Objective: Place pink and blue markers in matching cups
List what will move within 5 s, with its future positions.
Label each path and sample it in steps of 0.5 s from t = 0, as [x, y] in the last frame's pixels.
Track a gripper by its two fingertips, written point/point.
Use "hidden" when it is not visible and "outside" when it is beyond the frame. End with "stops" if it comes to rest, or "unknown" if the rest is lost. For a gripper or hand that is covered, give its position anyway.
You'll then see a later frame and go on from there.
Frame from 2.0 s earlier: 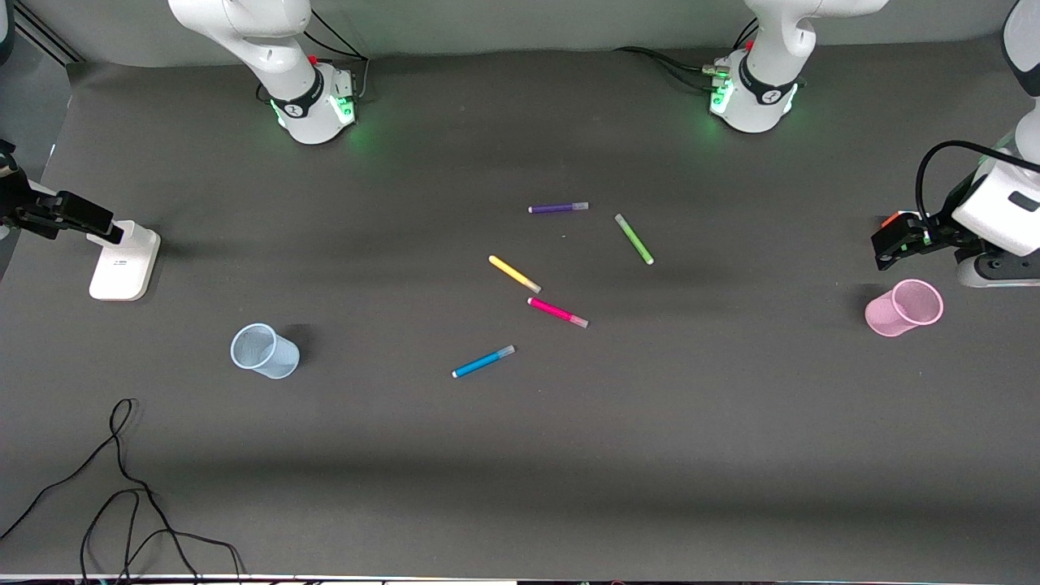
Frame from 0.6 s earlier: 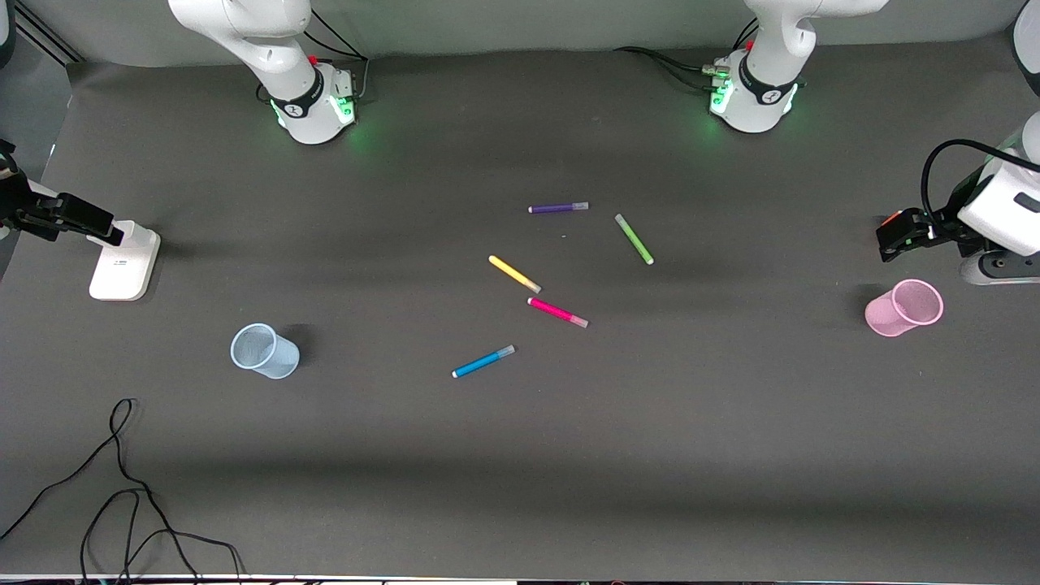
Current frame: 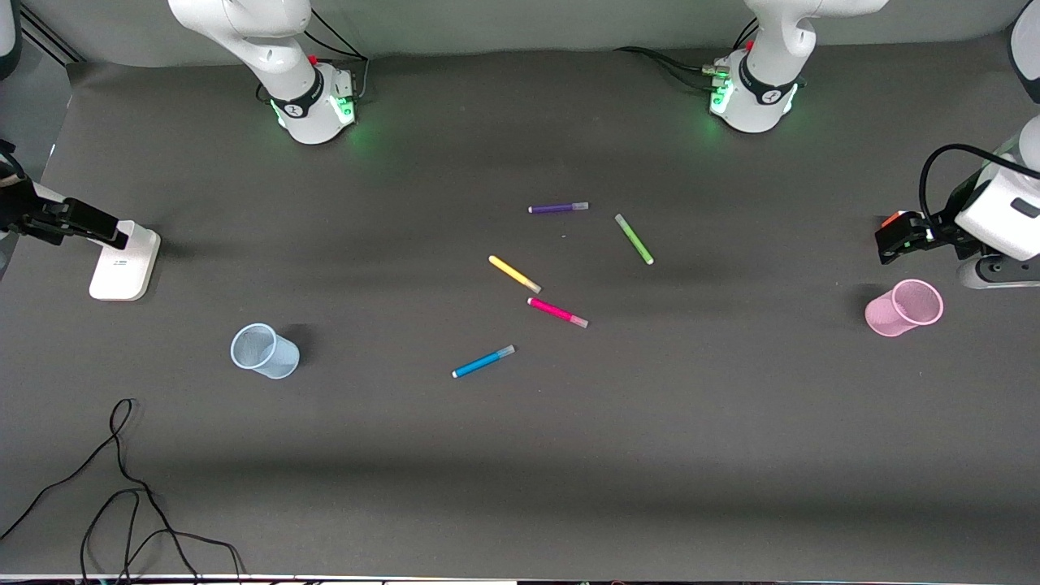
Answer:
robot's left gripper: [884, 258]/[955, 253] [823, 277]/[878, 250] [725, 313]/[760, 271] [648, 340]/[670, 296] [597, 342]/[613, 302] [563, 335]/[578, 297] [551, 327]/[561, 296] [554, 325]/[562, 301] [556, 321]/[559, 314] [588, 305]/[592, 298] [641, 282]/[648, 276]
robot's right gripper: [65, 241]/[124, 245] [105, 264]/[164, 265] [170, 279]/[228, 281] [211, 285]/[269, 284] [244, 288]/[300, 290] [298, 287]/[347, 307] [355, 295]/[390, 332] [379, 308]/[402, 353] [410, 315]/[425, 363] [424, 319]/[439, 365] [455, 323]/[468, 368]

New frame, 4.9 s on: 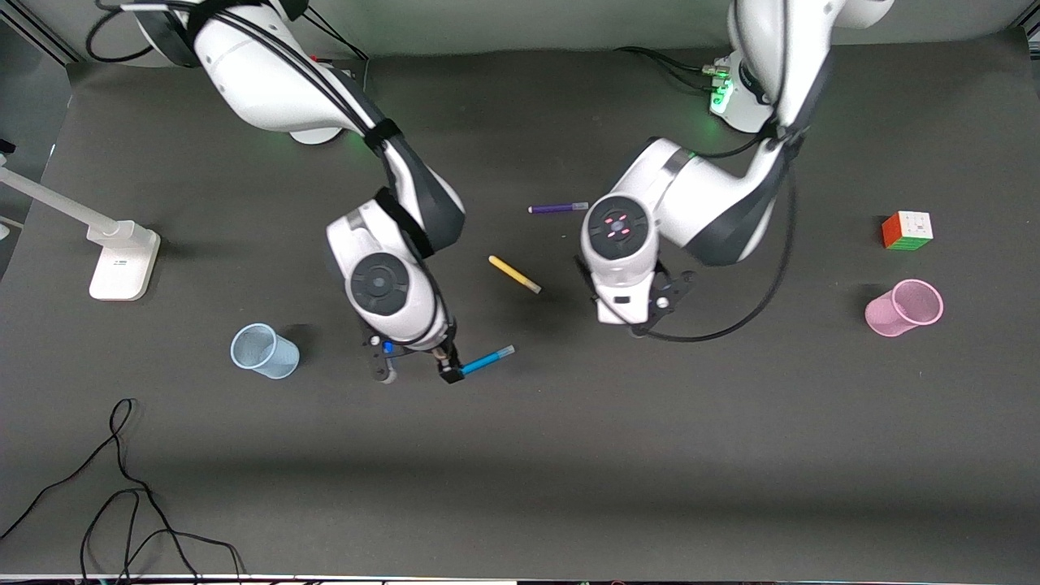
pink marker: hidden hidden hidden [884, 299] [897, 296] [916, 291] [910, 299] [908, 304] stops
blue marker: [483, 361] [483, 361] [483, 361] [482, 361] [481, 359] [478, 370] [437, 366] [333, 336] [228, 306] [184, 283] [197, 274]
robot's left gripper: [626, 287]/[632, 281] [708, 263]/[719, 259] [805, 258]/[818, 259] [888, 289]/[900, 295] [893, 287]/[902, 294] [923, 272]/[931, 280] [910, 285]/[916, 292] [911, 298]/[917, 306] [904, 287]/[926, 317] [945, 271]/[980, 315] [941, 231]/[995, 270]
robot's right gripper: [445, 322]/[459, 367] [476, 327]/[488, 369] [484, 332]/[494, 373] [497, 336]/[505, 365] [499, 350]/[502, 359] [494, 361]/[496, 368] [452, 351]/[456, 359] [375, 308]/[383, 314] [236, 275]/[246, 277] [178, 256]/[188, 256] [191, 251]/[199, 249]

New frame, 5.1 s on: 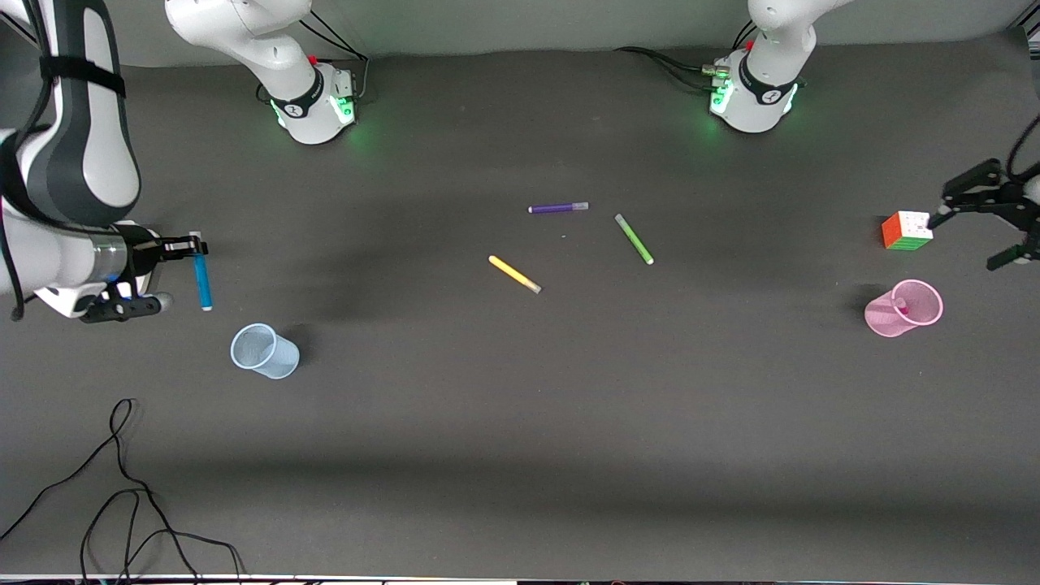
blue marker: [202, 273] [216, 289] [231, 310] [240, 321] [250, 331] [256, 338] stops
robot's left gripper: [930, 227]/[986, 264] [837, 215]/[906, 225] [841, 209]/[913, 210] [858, 202]/[930, 204] [863, 203]/[936, 205] [885, 197]/[963, 198] [884, 214]/[962, 215] [882, 216]/[959, 217] [883, 215]/[961, 216] [878, 204]/[957, 206] [880, 198]/[960, 200]
robot's right gripper: [196, 250]/[204, 248] [209, 267]/[217, 266] [222, 288]/[229, 287] [237, 299]/[244, 299] [240, 310]/[247, 309] [241, 313]/[248, 312] [221, 321]/[255, 317] [181, 325]/[224, 317] [131, 308]/[187, 308] [105, 284]/[162, 287] [64, 265]/[120, 270]

